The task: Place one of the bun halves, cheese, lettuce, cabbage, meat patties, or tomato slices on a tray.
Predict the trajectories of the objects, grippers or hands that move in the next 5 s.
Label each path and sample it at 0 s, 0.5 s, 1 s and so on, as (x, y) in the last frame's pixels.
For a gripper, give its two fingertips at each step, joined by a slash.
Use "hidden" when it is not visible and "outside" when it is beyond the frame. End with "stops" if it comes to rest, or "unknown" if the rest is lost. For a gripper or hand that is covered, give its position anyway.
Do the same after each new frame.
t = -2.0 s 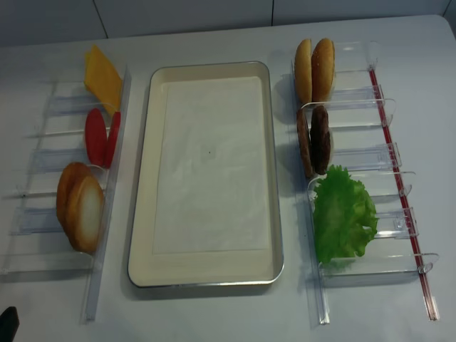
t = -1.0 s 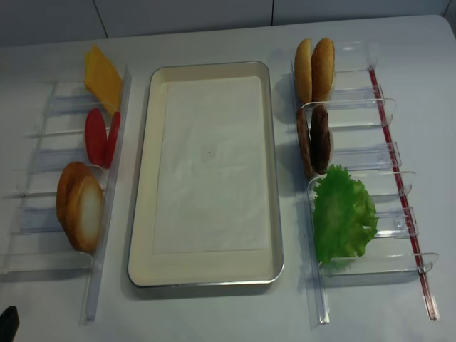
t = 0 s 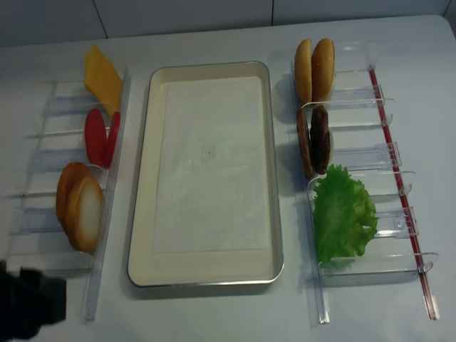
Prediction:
bun half with pale cut face: (85, 213) (85, 213) (85, 213) (85, 213) (85, 213) (84, 213) (83, 214) (90, 204) (136, 173) (179, 161) (207, 188)
black robot gripper: (63, 285)/(37, 279) (81, 216)/(56, 224) (86, 210)/(63, 220) (92, 204)/(70, 216) (98, 197)/(78, 212) (94, 198)/(74, 215) (91, 196)/(74, 215) (92, 185)/(79, 204) (126, 169)/(117, 181) (163, 167)/(156, 174) (191, 189)/(185, 195)

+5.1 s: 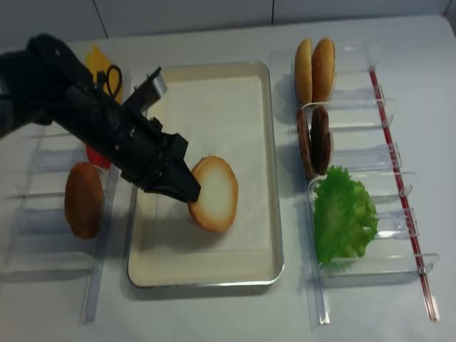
bun half with pale cut face: (213, 194) (214, 199) (214, 199) (213, 197) (208, 197) (203, 205) stops
black robot gripper: (198, 194)/(192, 199) (199, 197)/(193, 204) (199, 197)/(193, 204) (198, 195)/(192, 203) (199, 198)/(180, 207) (191, 198)/(169, 204) (151, 198)/(127, 206) (112, 197)/(85, 208) (66, 232)/(34, 239) (34, 288)/(2, 278) (35, 333)/(6, 320)

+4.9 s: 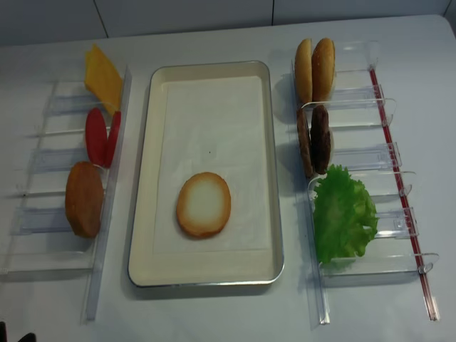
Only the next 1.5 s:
black robot gripper: (32, 334)/(3, 323) (42, 329)/(12, 313) (41, 322)/(10, 308) (35, 318)/(4, 307)

